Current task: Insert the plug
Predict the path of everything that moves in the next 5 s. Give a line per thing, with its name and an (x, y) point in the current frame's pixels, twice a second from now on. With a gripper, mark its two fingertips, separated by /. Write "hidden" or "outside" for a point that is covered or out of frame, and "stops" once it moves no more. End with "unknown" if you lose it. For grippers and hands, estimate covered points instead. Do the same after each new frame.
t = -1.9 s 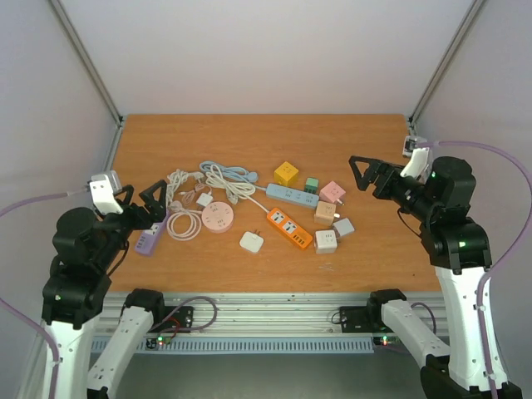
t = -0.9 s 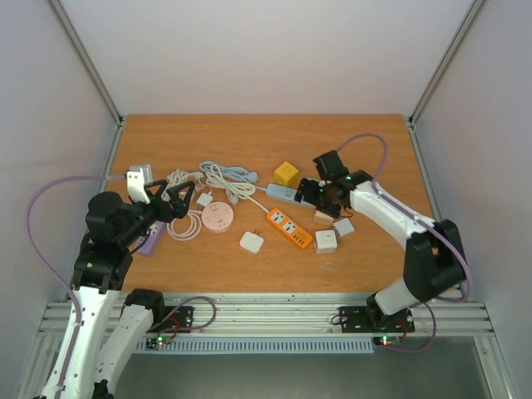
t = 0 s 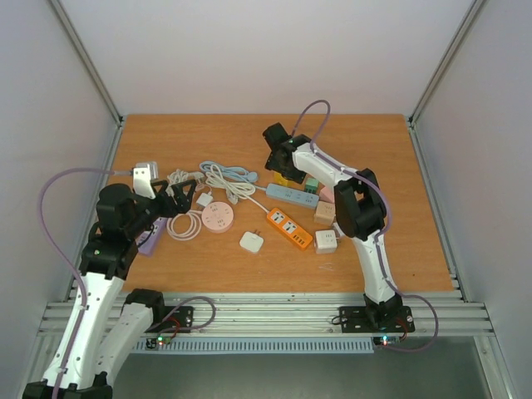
yellow cube plug adapter: (286, 174) (281, 162) (276, 150) (267, 152) (256, 165) (247, 174) (243, 174) (240, 172) (238, 166) (229, 154) (230, 155)
robot's left gripper: (166, 181)/(193, 181) (169, 183)/(196, 182) (180, 185)/(203, 182) (198, 175)/(212, 169) (226, 173)/(230, 168) (229, 168)/(230, 166) (234, 166)/(232, 163) (236, 170)/(232, 166) (228, 166)/(227, 159) (221, 159)/(217, 146) (221, 164)/(216, 149)
robot's right gripper: (273, 169)/(297, 171) (272, 171)/(293, 172) (272, 165)/(290, 164) (254, 159)/(266, 151) (254, 184)/(251, 166) (254, 185)/(250, 166) (247, 183)/(245, 168) (243, 177)/(244, 165) (242, 164)/(253, 158) (226, 159)/(240, 163) (223, 158)/(232, 162)

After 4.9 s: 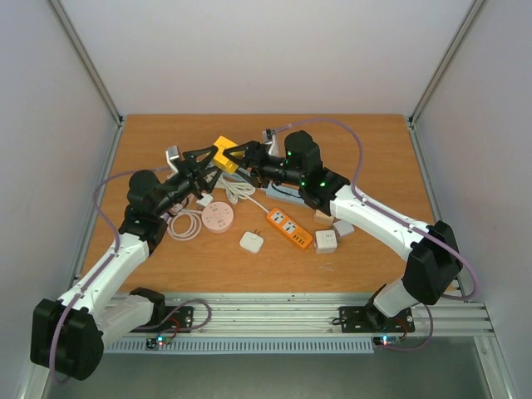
yellow cube plug adapter: (227, 155) (252, 160) (292, 176) (290, 184) stops
robot's left gripper: (221, 163)/(216, 149) (222, 180)/(222, 158) (177, 173)/(199, 164) (160, 185)/(190, 180) stops
robot's right gripper: (223, 157)/(233, 162) (241, 162)/(254, 167) (284, 173)/(301, 174) (280, 184)/(298, 184) stops

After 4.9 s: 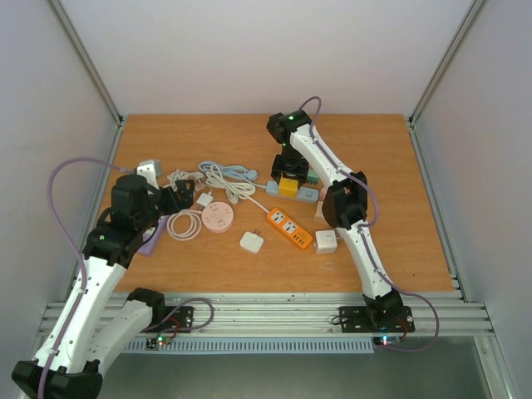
yellow cube plug adapter: (288, 185) (289, 184) (288, 185) (288, 182) (288, 180) (288, 176) (286, 176) (284, 177) stops
light blue power strip: (293, 192) (293, 192) (293, 192) (292, 189) (291, 187) (291, 184) (287, 184) stops
robot's left gripper: (161, 188)/(191, 182) (160, 188)/(190, 182) (163, 188)/(193, 183) (166, 189)/(195, 184) (166, 189)/(195, 184) (165, 189)/(195, 183) (166, 189)/(195, 183) (168, 189)/(197, 184) (167, 189)/(196, 183) (171, 186)/(198, 181) (172, 186)/(198, 181)
robot's right gripper: (279, 185)/(297, 184) (277, 175)/(305, 170) (284, 184)/(299, 161) (286, 195)/(292, 171) (283, 181)/(289, 167) (282, 179)/(292, 166) (277, 179)/(290, 169) (275, 181)/(289, 171) (269, 173)/(292, 161) (317, 185)/(347, 178) (320, 187)/(348, 191)

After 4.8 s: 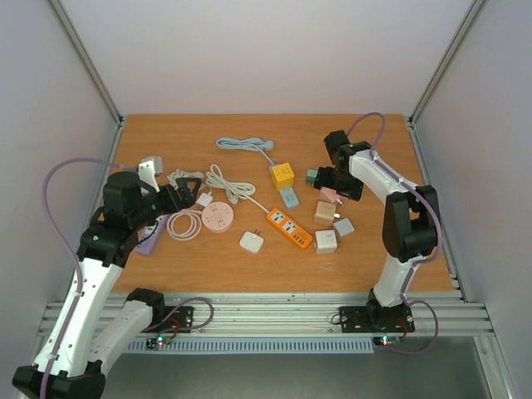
pink cube plug adapter: (332, 193) (331, 193) (330, 192) (324, 193) (288, 198) (270, 197) (267, 196) (265, 194) (270, 196) (277, 204) (276, 212)
robot's left gripper: (172, 187)/(198, 181) (174, 186)/(201, 180) (174, 186)/(201, 181) (184, 185)/(209, 181) (221, 192)/(243, 190) (247, 200)/(268, 200) (253, 203)/(272, 201) (258, 199)/(272, 199) (265, 193)/(277, 206) (270, 197)/(277, 218) (270, 203)/(275, 224)
robot's right gripper: (320, 191)/(348, 191) (324, 186)/(349, 192) (325, 191)/(342, 196) (321, 179)/(340, 186) (283, 189)/(300, 198) (265, 189)/(280, 202) (261, 187)/(275, 200) (257, 186)/(272, 200) (262, 185)/(290, 183) (272, 204)/(294, 187) (265, 218)/(286, 206)

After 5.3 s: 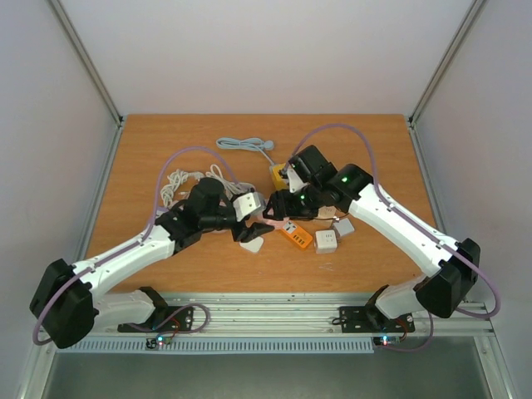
pink cube plug adapter: (274, 215) (283, 200) (302, 195) (292, 195) (291, 192) (290, 191) (291, 192) stops
robot's left gripper: (267, 207)/(273, 227) (251, 186)/(267, 216) (208, 181)/(236, 196) (188, 183)/(220, 194) (183, 190)/(216, 201) (179, 190)/(212, 200) stops
robot's right gripper: (266, 217)/(281, 210) (276, 204)/(293, 198) (296, 199)/(311, 190) (287, 198)/(301, 188) (287, 194)/(300, 183) (286, 193)/(298, 183) (287, 194)/(300, 185) (285, 196)/(298, 186) stops

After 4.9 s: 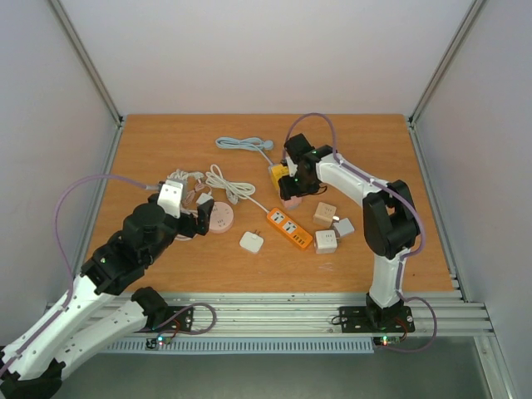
beige cube plug adapter: (325, 214) (325, 214) (325, 214) (325, 214) (324, 209) (307, 201) (282, 197) (270, 195) (271, 193) (271, 191) (267, 187)
robot's left gripper: (178, 191)/(212, 201) (176, 191)/(210, 200) (177, 192)/(211, 202) (182, 192)/(216, 201) (183, 190)/(216, 196) (215, 194)/(243, 206) (244, 196)/(264, 212) (258, 184)/(274, 206) (253, 179)/(273, 195) (257, 186)/(275, 195) (254, 187)/(272, 190)
robot's right gripper: (283, 199)/(297, 189) (289, 189)/(314, 176) (316, 207)/(343, 204) (313, 210)/(335, 211) (316, 209)/(334, 209) (300, 196)/(317, 195) (281, 197)/(290, 195) (271, 197)/(277, 202) (274, 186)/(280, 198) (270, 183)/(280, 195) (264, 180)/(276, 191)

